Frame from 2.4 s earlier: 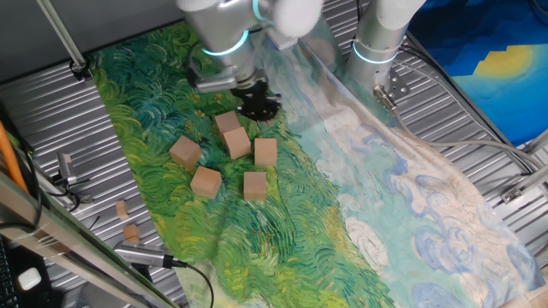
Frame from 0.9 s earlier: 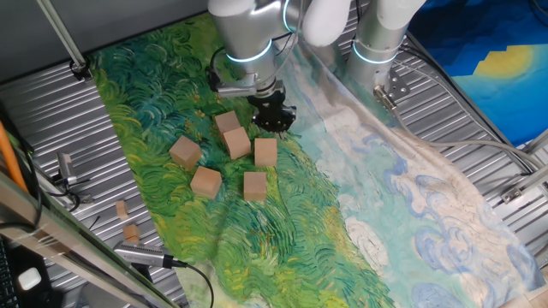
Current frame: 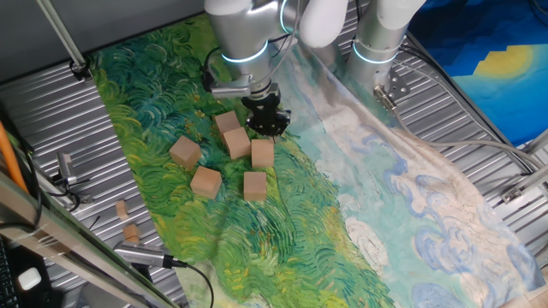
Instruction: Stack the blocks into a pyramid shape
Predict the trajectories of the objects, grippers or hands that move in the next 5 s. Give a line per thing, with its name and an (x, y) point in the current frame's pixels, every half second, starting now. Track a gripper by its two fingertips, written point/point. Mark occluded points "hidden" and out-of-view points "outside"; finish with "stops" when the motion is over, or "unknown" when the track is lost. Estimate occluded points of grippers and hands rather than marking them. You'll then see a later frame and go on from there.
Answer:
gripper: (276, 141)/(276, 141) (274, 142)/(274, 142) (272, 142)/(272, 142) (272, 134)/(272, 134) (277, 133)/(277, 133) (277, 141)/(277, 141) (272, 144)/(272, 144) (271, 139)/(271, 139) (270, 130)/(270, 130) (268, 133)/(268, 133) (266, 139)/(266, 139)

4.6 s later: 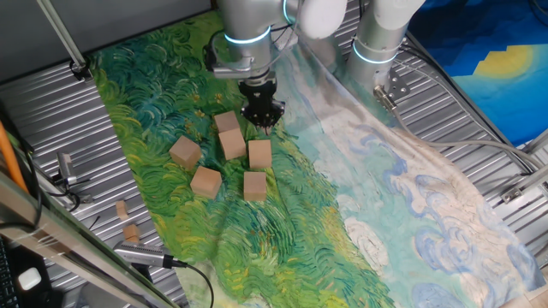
gripper: (267, 134)/(267, 134) (265, 140)/(265, 140) (259, 147)/(259, 147) (256, 148)/(256, 148) (259, 144)/(259, 144) (273, 143)/(273, 143) (277, 148)/(277, 148) (269, 147)/(269, 147) (264, 147)/(264, 147) (269, 143)/(269, 143) (274, 147)/(274, 147)

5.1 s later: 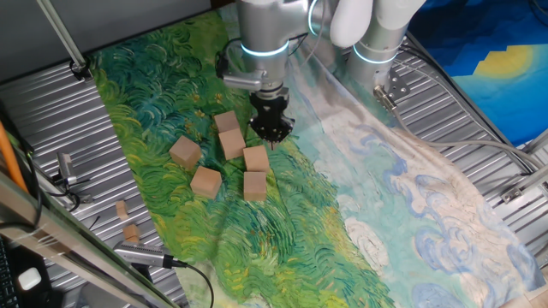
wooden cube block: (256, 159) (253, 159) (248, 159) (247, 159) (248, 159) (248, 158) (247, 159) (242, 161) (247, 159) stops
gripper: (274, 148)/(274, 148) (269, 151)/(269, 151) (258, 151)/(258, 151) (259, 150)/(259, 150) (267, 146)/(267, 146) (272, 151)/(272, 151) (266, 157)/(266, 157) (258, 156)/(258, 156) (262, 152)/(262, 152) (267, 152)/(267, 152) (269, 154)/(269, 154)

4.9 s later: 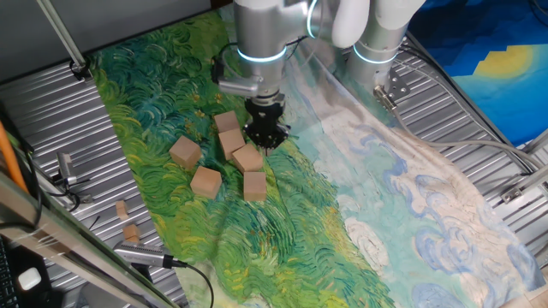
gripper: (268, 155)/(268, 155) (274, 149)/(274, 149) (291, 149)/(285, 149) (286, 150)/(279, 151) (271, 156)/(253, 162) (265, 153)/(239, 162) (265, 153)/(239, 163) (269, 150)/(243, 160) (271, 153)/(246, 163) stops

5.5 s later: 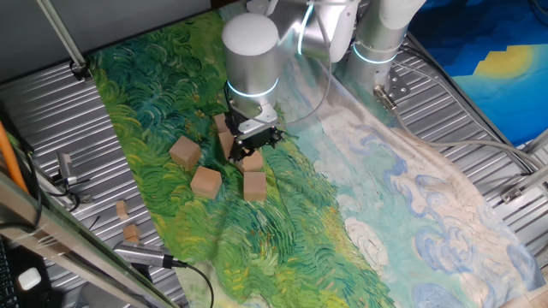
gripper: (273, 147)/(242, 163) (270, 149)/(242, 163) (265, 152)/(241, 165) (265, 153)/(241, 165) (264, 154)/(242, 164) (262, 155)/(243, 164) (259, 154)/(240, 163) (257, 153)/(238, 162) (256, 155)/(237, 163) (253, 157)/(234, 164) (252, 156)/(233, 163)

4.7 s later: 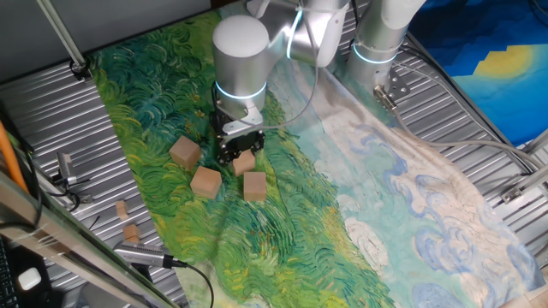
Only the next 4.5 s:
gripper: (252, 156)/(233, 164) (251, 154)/(232, 161) (250, 154)/(231, 161) (252, 152)/(233, 159) (252, 152)/(233, 159) (252, 151)/(233, 159) (255, 148)/(230, 159) (267, 141)/(237, 153) (282, 142)/(250, 150) (288, 150)/(271, 152)

